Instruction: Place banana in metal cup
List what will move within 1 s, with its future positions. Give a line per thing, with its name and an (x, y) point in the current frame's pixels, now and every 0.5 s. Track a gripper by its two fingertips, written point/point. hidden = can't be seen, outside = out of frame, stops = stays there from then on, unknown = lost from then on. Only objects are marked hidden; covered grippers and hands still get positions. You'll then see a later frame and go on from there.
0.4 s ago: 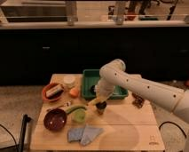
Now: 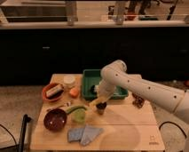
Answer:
robot's right gripper: (101, 99)/(100, 98) (102, 101)/(100, 98) (107, 106)/(97, 95)

